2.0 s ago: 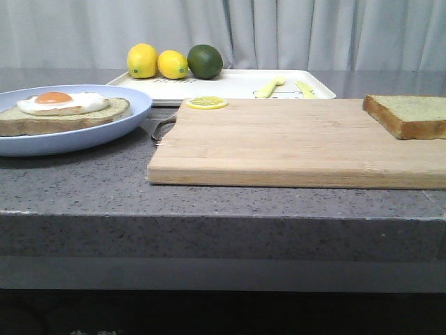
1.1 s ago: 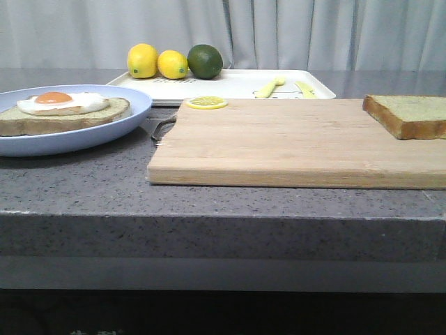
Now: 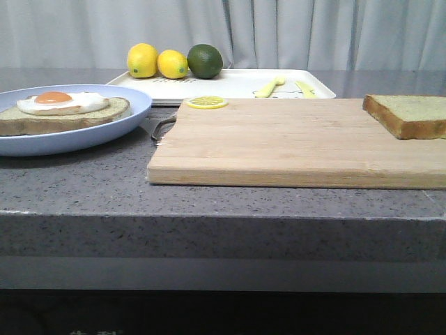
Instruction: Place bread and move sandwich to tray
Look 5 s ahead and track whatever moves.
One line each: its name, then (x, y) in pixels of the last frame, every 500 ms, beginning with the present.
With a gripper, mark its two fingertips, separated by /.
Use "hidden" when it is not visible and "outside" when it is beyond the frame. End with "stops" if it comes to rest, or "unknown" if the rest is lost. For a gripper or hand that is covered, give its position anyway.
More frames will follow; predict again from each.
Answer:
plain bread slice: (417, 116) (417, 116) (417, 116) (417, 116) (417, 116) (417, 116) (416, 112) (374, 68) (230, 14) (87, 36) (49, 62)

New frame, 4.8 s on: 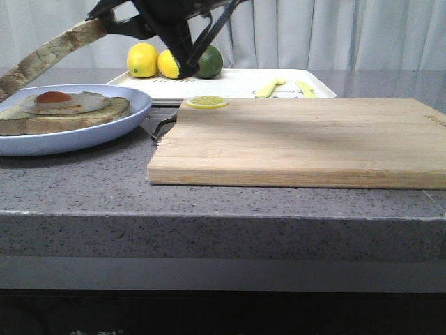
plain bread slice: (50, 57) (48, 68) (51, 77) (57, 85) stops
right gripper: (87, 18)/(104, 30) (79, 38)/(95, 50) outside outside outside outside outside outside outside outside outside

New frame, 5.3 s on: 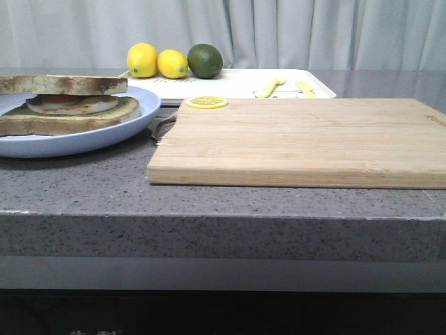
plain bread slice: (63, 84) (72, 54) (120, 18) (149, 34) (153, 56) stops
blue plate: (65, 122) (74, 94) (123, 53) (154, 60) (156, 80) stops
toast with fried egg: (68, 114) (82, 88) (133, 49) (160, 56) (162, 74) stops
left gripper: outside (6, 79)/(1, 93) (65, 49)/(54, 59) (103, 57)/(92, 66) (110, 62)/(95, 77) outside outside outside outside outside outside

